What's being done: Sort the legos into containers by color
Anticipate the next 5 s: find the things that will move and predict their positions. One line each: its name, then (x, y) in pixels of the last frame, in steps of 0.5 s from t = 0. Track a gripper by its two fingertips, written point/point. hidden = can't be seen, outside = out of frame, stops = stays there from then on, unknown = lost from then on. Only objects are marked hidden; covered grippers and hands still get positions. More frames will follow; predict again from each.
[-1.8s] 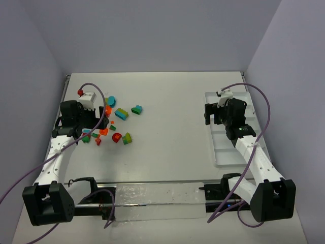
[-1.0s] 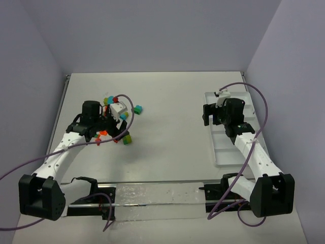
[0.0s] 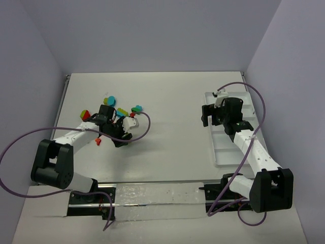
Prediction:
lime green brick: hidden hidden (133, 134) (141, 131) (154, 126) (156, 126) (155, 127) hidden (219, 80) (233, 91) (241, 98)
square dark green brick: hidden hidden (129, 136) (137, 133) (151, 128) hidden hidden hidden hidden hidden hidden
robot's left gripper: (124, 133)/(128, 144) (124, 136)/(127, 144) (125, 137)/(127, 142) (142, 125)/(144, 131) (151, 124)/(153, 130) (150, 125)/(152, 131) (149, 125)/(151, 132) (145, 125)/(147, 131) (143, 122)/(146, 127) (144, 118)/(147, 123) (144, 119)/(148, 123)
robot's right gripper: (202, 118)/(217, 114) (202, 118)/(217, 114) (199, 118)/(215, 114) (186, 105)/(198, 103) (160, 117)/(169, 115) (151, 125)/(158, 123) (151, 125)/(153, 126) (170, 107)/(171, 108) (219, 79)/(224, 80) (234, 98)/(239, 97) (240, 96)/(245, 95)

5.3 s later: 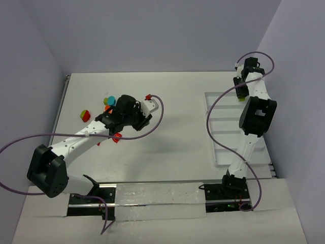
square dark green brick: hidden hidden hidden (150, 112) (146, 107) (146, 110) (145, 110) (145, 110) (156, 107) (206, 106) (248, 116)
robot's left gripper: (145, 118)/(148, 123) (145, 119)/(148, 124) (146, 118)/(149, 122) (151, 115)/(153, 118) (144, 105)/(146, 103) (146, 112)/(145, 107) (145, 111)/(144, 106) (145, 111)/(144, 106) (143, 114)/(141, 103) (127, 92)/(136, 87) (124, 94)/(139, 94)
robot's right gripper: (239, 98)/(244, 97) (236, 102)/(246, 100) (228, 93)/(241, 92) (175, 107)/(182, 104) (166, 108)/(173, 98) (150, 109)/(158, 98) (146, 111)/(153, 99) (145, 113)/(149, 105) (146, 111)/(148, 108) (215, 106)/(219, 104) (248, 118)/(252, 117)

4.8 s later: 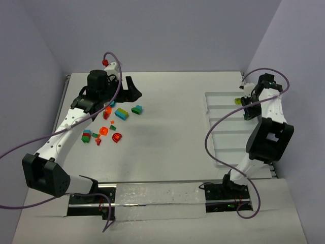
oblong dark green brick: (136, 111) (136, 111) (136, 111) (136, 111) (136, 111) (136, 111) (136, 111) (135, 111) (136, 112) (136, 99) (138, 82)
robot's left gripper: (126, 94)/(141, 94) (122, 91)/(138, 92) (123, 92)/(138, 93) (123, 92)/(138, 93) (122, 97)/(137, 100) (126, 107)/(138, 112) (132, 97)/(142, 102) (134, 104)/(142, 108) (136, 109)/(142, 111) (136, 103)/(142, 103) (133, 73)/(138, 69)
robot's right gripper: (246, 119)/(250, 118) (250, 113)/(254, 112) (250, 114)/(254, 113) (244, 115)/(253, 113) (232, 98)/(245, 94) (200, 97)/(212, 94) (197, 98)/(210, 97) (197, 99)/(210, 97) (197, 100)/(209, 98) (192, 93)/(205, 94) (171, 80)/(185, 80)

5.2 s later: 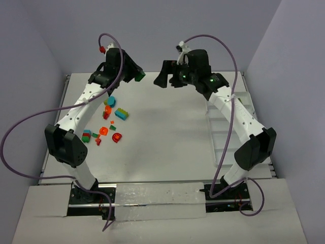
oblong dark green brick: (140, 76) (146, 79) (148, 81) (164, 88) (200, 104) (227, 111) (240, 107) (242, 113) (241, 113) (240, 113) (238, 112)
robot's left gripper: (136, 73)/(141, 69) (143, 76)/(147, 71) (147, 79)/(151, 74) (146, 80)/(149, 75) (124, 79)/(128, 76) (141, 101)/(146, 103) (144, 99)/(148, 103) (143, 100)/(148, 103) (138, 95)/(143, 99) (139, 95)/(144, 97) (139, 89)/(142, 89)
robot's right gripper: (155, 81)/(169, 81) (143, 84)/(157, 83) (145, 81)/(154, 81) (148, 83)/(153, 83) (189, 92)/(195, 91) (224, 117)/(230, 116) (239, 105)/(245, 103) (239, 112)/(245, 111) (238, 113)/(244, 112) (238, 113)/(247, 111) (231, 98)/(246, 95)

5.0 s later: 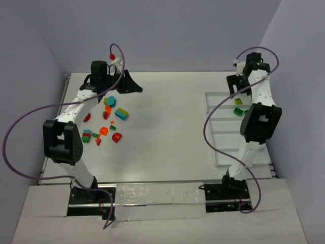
small blue brick: (141, 90) (145, 87) (147, 93) (147, 94) hidden hidden (201, 95) hidden hidden hidden hidden
robot's left gripper: (139, 89)/(142, 89) (146, 87)/(146, 85) (147, 92)/(146, 91) (148, 94)/(148, 92) (148, 93)/(148, 91) (148, 92)/(148, 90) (136, 84)/(140, 81) (126, 80)/(139, 82) (114, 81)/(130, 83) (115, 85)/(129, 86) (115, 85)/(130, 86)
robot's right gripper: (231, 98)/(246, 95) (162, 84)/(171, 71) (147, 96)/(152, 80) (143, 98)/(145, 86) (144, 97)/(146, 88) (146, 95)/(147, 90) (179, 97)/(181, 93) (247, 124)/(251, 122) (255, 126)/(259, 124) (252, 129)/(256, 127) (249, 130)/(253, 128)

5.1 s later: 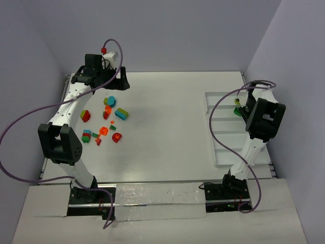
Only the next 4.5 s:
long blue and lime brick stack: (121, 114) (121, 114) (121, 114) (121, 114) (121, 114) (122, 113) (125, 99) (131, 72) (138, 68) (139, 69)
robot's left gripper: (115, 85)/(129, 86) (109, 87)/(123, 87) (98, 87)/(110, 88) (112, 101)/(125, 106) (118, 109)/(130, 115) (118, 112)/(129, 118) (123, 100)/(133, 103) (127, 73)/(137, 67) (135, 70)/(142, 61) (138, 71)/(143, 61)
robot's right gripper: (249, 130)/(253, 128) (247, 125)/(257, 122) (219, 104)/(232, 97) (208, 102)/(221, 96) (207, 102)/(221, 96) (207, 103)/(220, 96) (195, 83)/(209, 79) (155, 75)/(168, 74) (138, 73)/(148, 74) (136, 67)/(146, 67)

